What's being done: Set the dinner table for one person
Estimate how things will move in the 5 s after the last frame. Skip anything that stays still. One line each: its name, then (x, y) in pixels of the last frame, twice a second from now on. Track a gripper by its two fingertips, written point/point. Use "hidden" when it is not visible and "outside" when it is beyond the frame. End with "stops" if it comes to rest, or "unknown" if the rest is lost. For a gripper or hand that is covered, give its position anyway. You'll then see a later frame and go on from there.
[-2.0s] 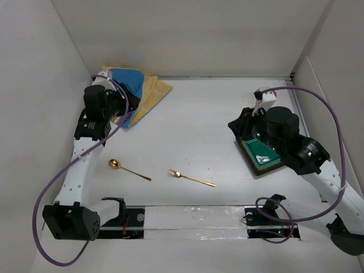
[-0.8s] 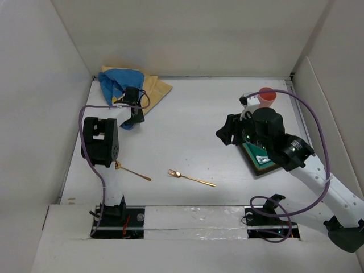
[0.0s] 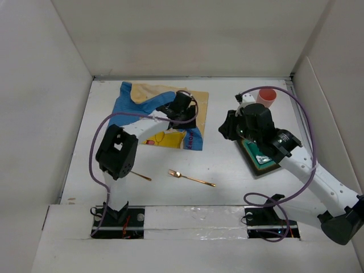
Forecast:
blue Pikachu cloth placemat: (159, 117) (159, 117) (159, 117) (159, 117) (159, 117) (158, 113) (159, 106) (170, 104) (179, 82) (182, 119) (184, 126)
robot's left gripper: (184, 126)/(194, 125) (119, 131)/(125, 125) (105, 148)/(111, 140) (104, 140)/(108, 133) (106, 136)/(107, 135) (104, 116)/(105, 115) (83, 58)/(84, 57) (103, 70)/(104, 69) (115, 88)/(116, 87) (130, 143)/(131, 142) (130, 151)/(130, 150)
robot's right gripper: (220, 128)/(221, 128) (207, 145)/(214, 145) (202, 152)/(210, 152) (197, 148)/(203, 148) (200, 146)/(201, 146) (203, 137)/(203, 137) (237, 78)/(237, 78) (230, 69)/(230, 69) (237, 80)/(237, 80) (232, 141)/(232, 141) (235, 154)/(235, 154)

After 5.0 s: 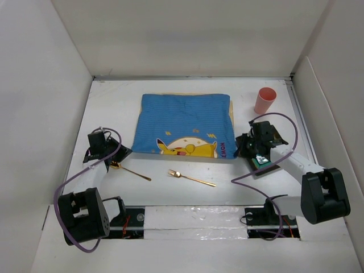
square green plate: (265, 150) (265, 150) (265, 150) (265, 150) (265, 150) (268, 138) (257, 134) (217, 114) (184, 118) (177, 128) (177, 130)
robot's left gripper: (130, 151)/(130, 150) (129, 154)/(130, 153) (126, 135)/(130, 131) (157, 119)/(161, 118) (172, 131)/(181, 133) (169, 129)/(178, 130) (166, 110)/(176, 111) (157, 97)/(167, 97) (155, 96)/(165, 95) (153, 101)/(164, 100) (154, 104)/(164, 103)
robot's right gripper: (235, 154)/(235, 154) (234, 156)/(234, 156) (244, 136)/(244, 136) (271, 153)/(277, 165) (269, 161)/(273, 174) (273, 150)/(273, 150) (283, 143)/(283, 143) (240, 115)/(240, 115) (200, 117)/(200, 117) (193, 127)/(193, 127) (193, 129)/(197, 132)

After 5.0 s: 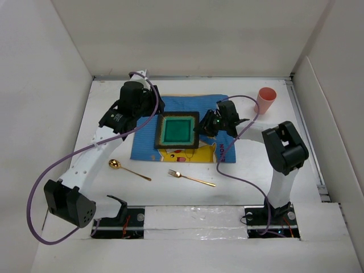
pink cup: (265, 101) (265, 101) (265, 101) (264, 93) (245, 86) (219, 90) (220, 98) stops
robot's left gripper: (154, 105)/(164, 104) (158, 105)/(162, 105) (157, 111)/(162, 111) (155, 112)/(161, 111) (155, 112)/(161, 112) (155, 113)/(161, 112) (153, 112)/(159, 112) (153, 113)/(159, 112) (153, 110)/(160, 110) (154, 96)/(159, 95) (142, 78)/(153, 76)
robot's right gripper: (193, 129)/(197, 132) (214, 121)/(214, 121) (280, 77)/(289, 84) (276, 103)/(276, 103) (251, 79)/(251, 79) (228, 94)/(228, 94) (229, 94)/(229, 94) (228, 99)/(228, 99) (234, 86)/(237, 87) (195, 159)/(204, 154) (188, 179)/(195, 171)

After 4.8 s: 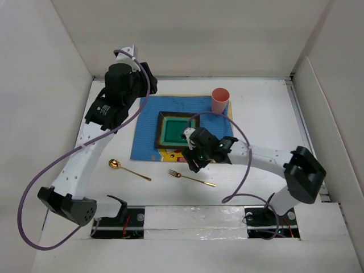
gold fork: (191, 178) (191, 178) (179, 171) (143, 138) (142, 133) (143, 129) (146, 128) stops
robot's left gripper: (146, 81)/(156, 79) (138, 83)/(149, 82) (136, 87)/(147, 85) (136, 90)/(145, 89) (144, 106)/(152, 105) (147, 109)/(155, 109) (146, 109)/(153, 108) (145, 104)/(150, 104) (128, 90)/(137, 88) (122, 95)/(133, 92) (122, 96)/(132, 93)
robot's right gripper: (190, 170)/(198, 162) (189, 179)/(193, 174) (185, 176)/(185, 176) (141, 130)/(141, 130) (146, 129)/(146, 129) (145, 122)/(145, 122) (147, 120)/(148, 121) (149, 122)/(149, 122) (122, 167)/(128, 162) (126, 170)/(132, 164) (127, 169)/(127, 169)

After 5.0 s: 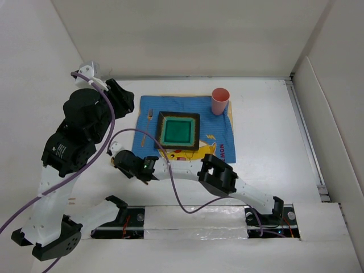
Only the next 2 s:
gold spoon: (129, 171) (167, 135) (194, 130) (210, 132) (210, 133)
robot's left gripper: (122, 96)/(132, 93) (128, 90)/(139, 87) (147, 96)/(158, 94) (151, 99)/(161, 98) (151, 100)/(164, 98)
robot's right gripper: (127, 169)/(127, 169) (157, 138)/(157, 138) (208, 123)/(208, 123) (211, 129)/(211, 129) (204, 122)/(217, 123)

